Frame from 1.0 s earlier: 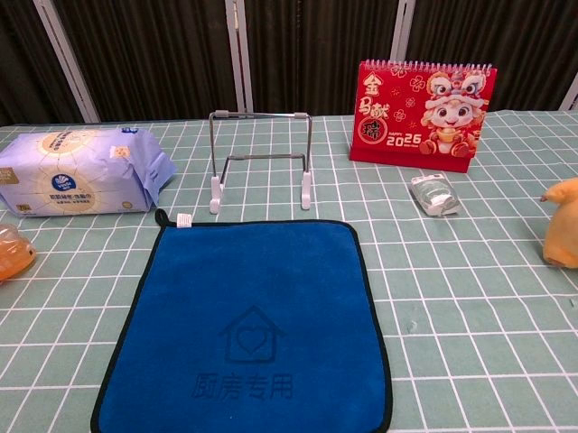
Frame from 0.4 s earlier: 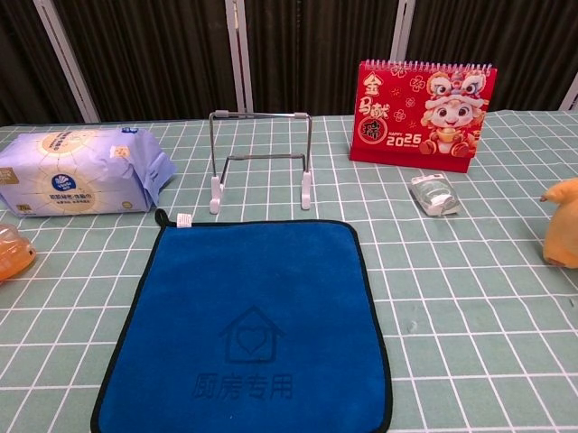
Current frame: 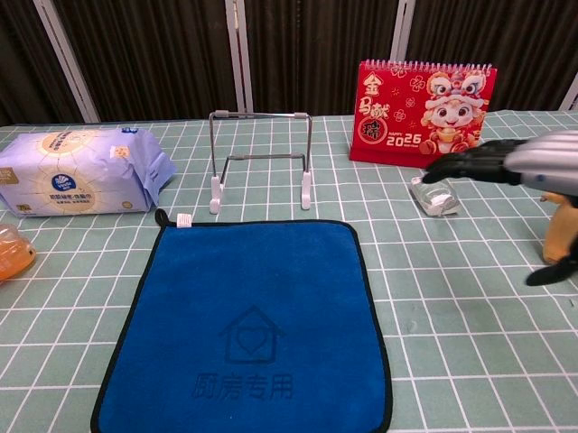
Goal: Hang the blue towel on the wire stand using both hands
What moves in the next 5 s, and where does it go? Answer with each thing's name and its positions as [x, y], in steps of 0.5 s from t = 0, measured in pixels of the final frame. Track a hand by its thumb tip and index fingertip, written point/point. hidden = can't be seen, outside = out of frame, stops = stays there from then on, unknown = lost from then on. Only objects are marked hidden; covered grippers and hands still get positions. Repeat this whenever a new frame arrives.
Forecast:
blue towel: [248, 327] [248, 327] [248, 327] [248, 327] [244, 327] [239, 327] [236, 326] [237, 325] stops
left robot hand: outside outside outside outside outside outside [18, 228]/[37, 180] [95, 286]/[125, 249] [127, 310]/[156, 275] [138, 315]/[166, 285] [152, 305]/[174, 287]
right robot hand: [527, 281]/[423, 180] [426, 297]/[333, 229] [390, 313]/[304, 258] [379, 316]/[296, 266] [355, 304]/[293, 268] [336, 287]/[306, 279] [328, 278]/[315, 277] [330, 271]/[316, 270] stops

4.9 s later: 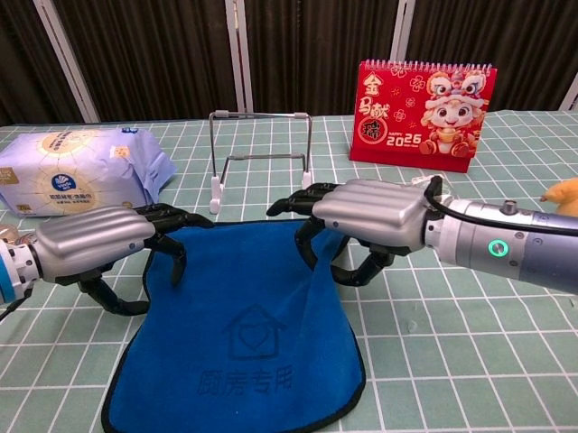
blue towel: [240, 324] [243, 323] [245, 297] [244, 187] [242, 104] [238, 73] [252, 107] [265, 130] [263, 136] [240, 155] [234, 160]
left robot hand: [150, 307]/[174, 286] [159, 300]/[175, 293] [153, 270]/[164, 260] [130, 151]/[142, 132] [135, 56]/[145, 33] [134, 21]/[145, 3] [147, 68]/[153, 49] [158, 97]/[163, 81] [156, 104]/[160, 88] [144, 127]/[164, 54] [88, 119]/[105, 29]
right robot hand: [329, 271]/[314, 270] [330, 269]/[314, 268] [331, 236]/[313, 233] [334, 118]/[308, 104] [338, 47]/[318, 29] [337, 30]/[324, 8] [354, 74]/[337, 57] [363, 95]/[350, 77] [362, 104]/[350, 86] [365, 127]/[339, 60] [388, 118]/[354, 31]

